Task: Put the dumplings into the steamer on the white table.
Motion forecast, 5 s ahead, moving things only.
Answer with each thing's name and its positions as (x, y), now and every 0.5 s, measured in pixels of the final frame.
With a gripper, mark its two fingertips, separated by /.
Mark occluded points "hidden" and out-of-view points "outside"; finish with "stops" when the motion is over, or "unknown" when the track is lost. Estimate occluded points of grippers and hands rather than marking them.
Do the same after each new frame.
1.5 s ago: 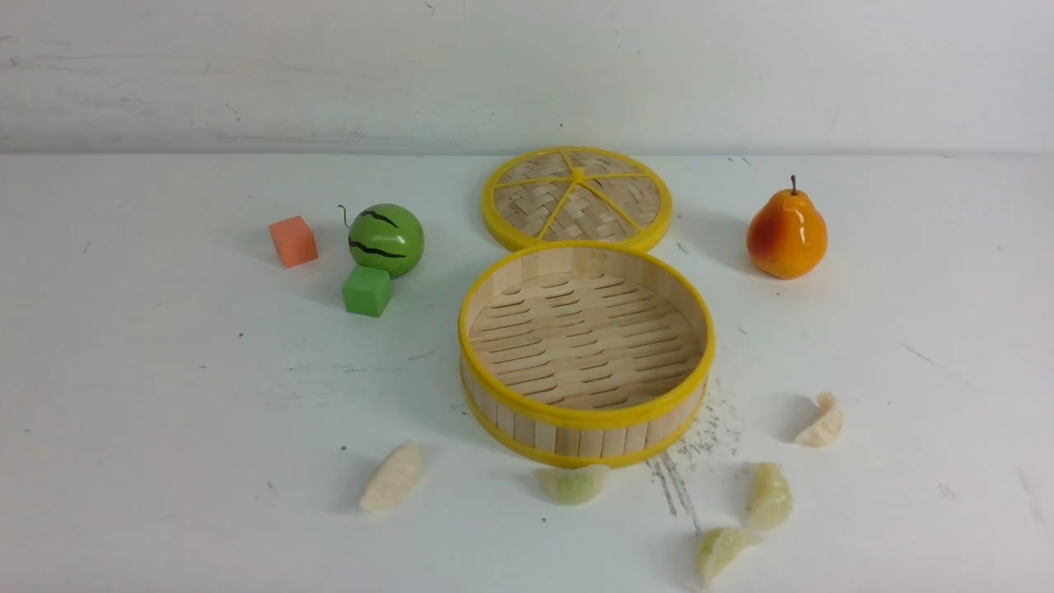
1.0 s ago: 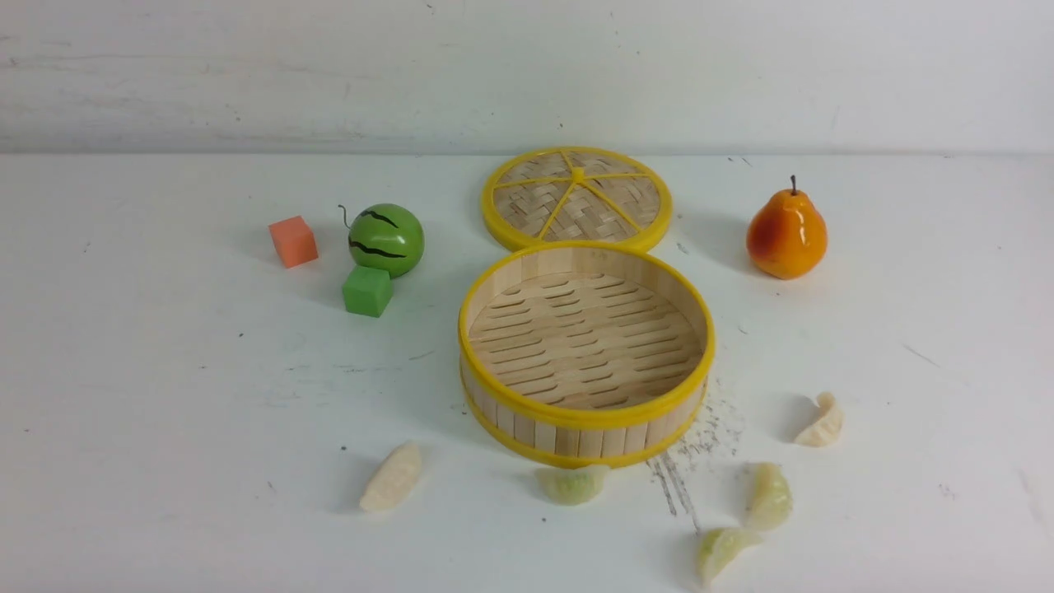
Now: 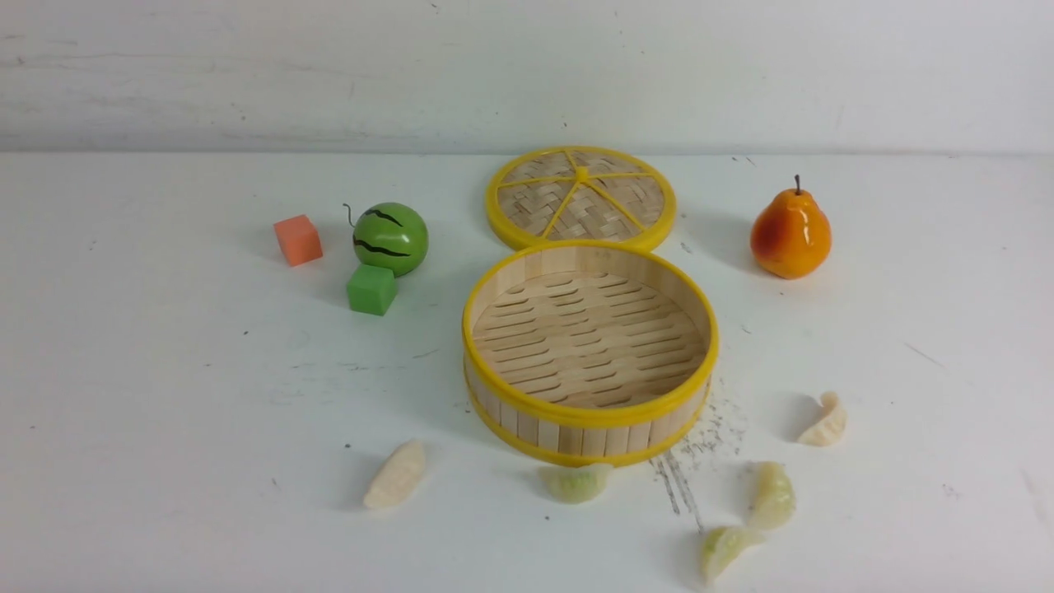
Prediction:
white dumpling: (395, 474) (395, 474) (395, 474) (395, 474) (395, 474) (395, 474) (395, 474) (395, 474) (399, 459) (421, 384) (497, 346)
robot's left gripper: outside outside outside outside outside (25, 556)/(68, 546) (123, 566)/(169, 572) (347, 458)/(391, 474) (367, 457)/(427, 486) (387, 431)/(421, 445) (569, 250)/(606, 250)
robot's right gripper: outside outside outside outside (1052, 591)/outside outside (881, 496)/(882, 495) (892, 499)/(894, 498) (885, 483)/(888, 480) (878, 465)/(882, 461) (858, 465)/(863, 461)

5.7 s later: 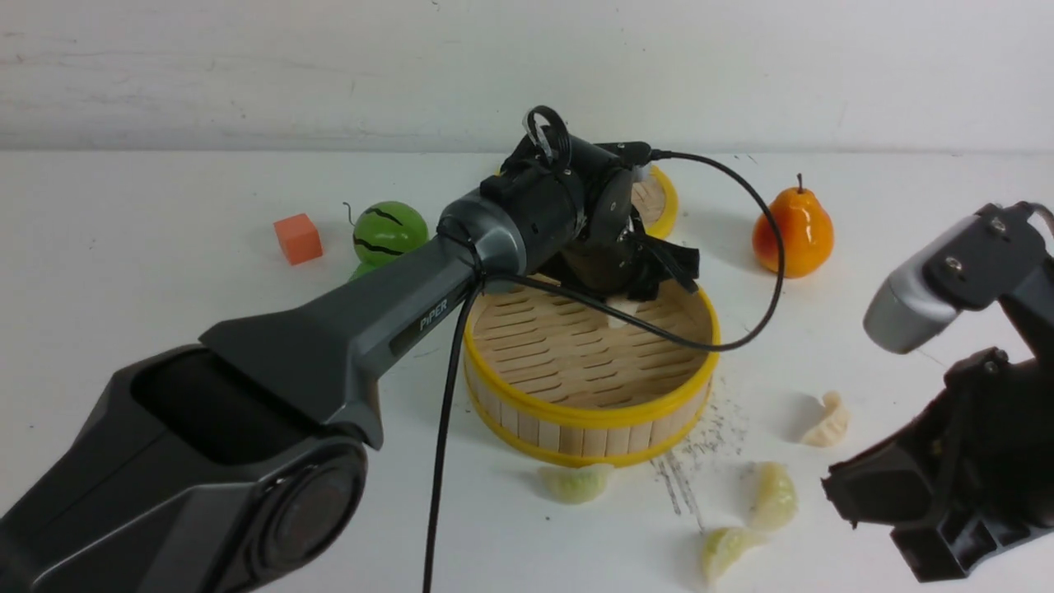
white dumpling: (622, 306) (624, 298) hidden hidden hidden hidden hidden hidden (636, 285) stops
pale green dumpling: (575, 483) (575, 483) (575, 483) (575, 483) (575, 483) (575, 483) (563, 450) (580, 353) (599, 268) (599, 280) (598, 293)
robot's left gripper: (612, 290)/(650, 291) (577, 279)/(654, 297) (621, 468)/(656, 531) (541, 487)/(563, 548) (576, 441)/(599, 499) (581, 444)/(607, 499) (545, 477)/(559, 499) (596, 257)/(621, 261) (599, 261)/(622, 263) (573, 257)/(617, 263) (522, 94)/(523, 94)
robot's right gripper: (831, 495)/(837, 488) (909, 437)/(916, 429) outside outside outside outside outside outside outside outside (953, 459)/(953, 459)

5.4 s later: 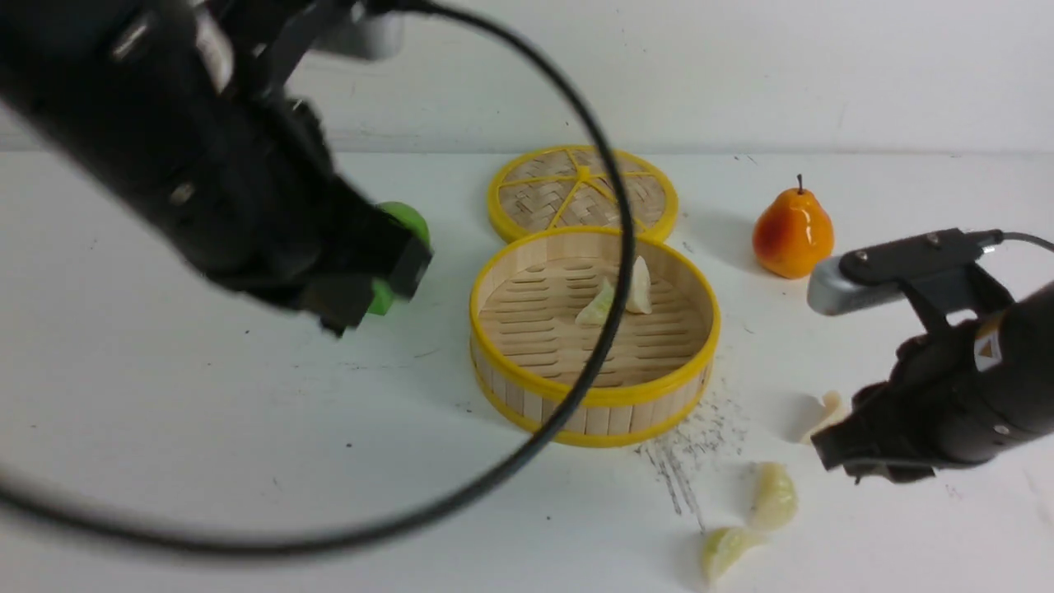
white dumpling: (825, 422) (825, 422) (809, 384) (636, 305) (563, 324) stops
pale green dumpling: (771, 496) (771, 496) (771, 496) (771, 496) (771, 496) (771, 496) (770, 467) (769, 418) (689, 382) (593, 350) (590, 349)
robot's left gripper: (351, 306)/(351, 306) (198, 525)/(198, 525) (177, 534)/(177, 534) (167, 543)/(168, 543) (160, 564)/(160, 564) (156, 570)/(157, 571) (161, 559)/(164, 561) (159, 560)/(164, 563) (156, 560)/(163, 564) (142, 582)/(150, 587) (140, 585)/(149, 590)
robot's right gripper: (843, 459)/(869, 451) (791, 404)/(861, 407) (785, 377)/(810, 377) (596, 283)/(618, 278) (545, 318)/(600, 307) (704, 394)/(754, 364) (737, 482)/(802, 476) (754, 456)/(784, 450) (590, 287)/(617, 279) (573, 338)/(617, 324) (681, 411)/(728, 372)

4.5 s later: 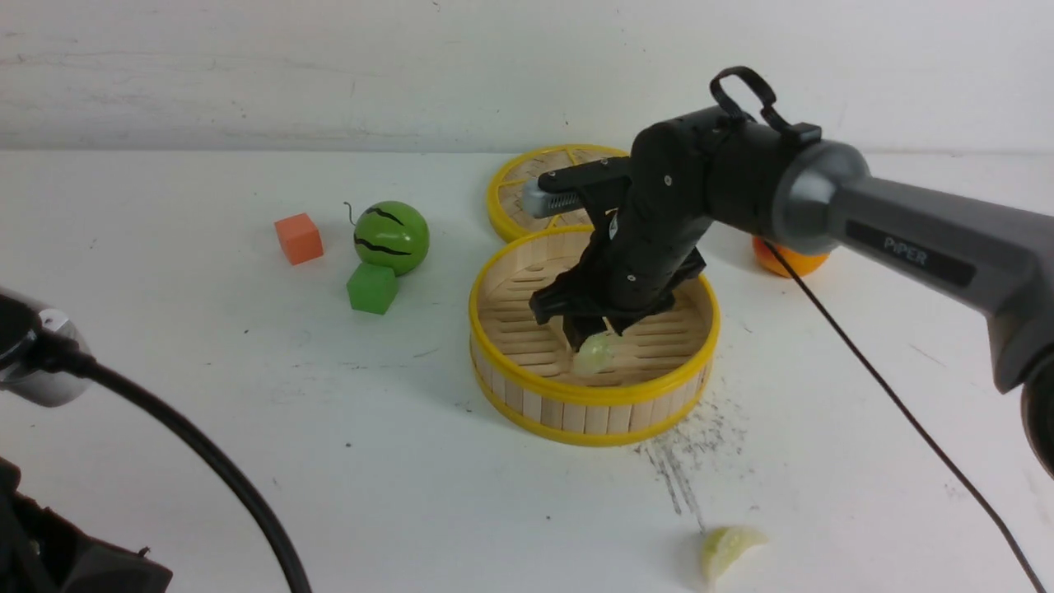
pale green dumpling: (726, 552) (726, 552) (719, 523) (706, 470) (691, 423) (674, 387) (657, 351) (652, 341) stops
robot's left gripper: (142, 582)/(150, 587) (140, 585)/(149, 590) (139, 584)/(150, 591) (143, 586)/outside (143, 584)/(157, 591) outside outside outside outside stops
robot's right gripper: (571, 336)/(610, 323) (671, 389)/(720, 352) (724, 569)/(740, 510) (708, 551)/(715, 524) (625, 318)/(645, 301) (627, 329)/(650, 319) (647, 279)/(694, 259) (747, 193)/(754, 190) outside outside outside

